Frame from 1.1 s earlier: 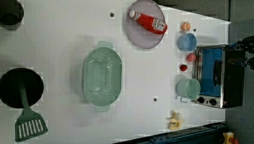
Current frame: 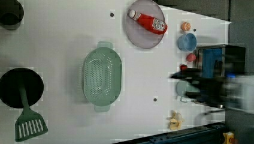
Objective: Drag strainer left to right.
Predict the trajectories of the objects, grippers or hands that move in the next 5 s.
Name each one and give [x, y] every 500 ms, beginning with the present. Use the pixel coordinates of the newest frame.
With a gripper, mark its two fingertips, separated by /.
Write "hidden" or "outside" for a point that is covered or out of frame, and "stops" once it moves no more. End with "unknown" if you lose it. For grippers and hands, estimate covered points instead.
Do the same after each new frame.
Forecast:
green oval strainer: [102, 76] [102, 76] [102, 77] [107, 79] [109, 79] [120, 77] [135, 76] [150, 77] [162, 77] [171, 76] [173, 77]
black two-finger gripper: [169, 77]/[184, 94] [119, 87]/[130, 107] [104, 80]/[109, 100] [113, 72]/[116, 91] [114, 71]/[116, 90] [125, 70]/[126, 88] [139, 68]/[140, 86] [152, 69]/[152, 86] [163, 68]/[163, 85] [173, 67]/[173, 83] [176, 70]/[179, 85]

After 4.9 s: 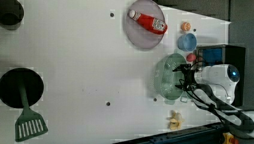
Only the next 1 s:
black two-finger gripper: [172, 71]/[175, 86] [187, 68]/[194, 84] [218, 76]/[226, 94]

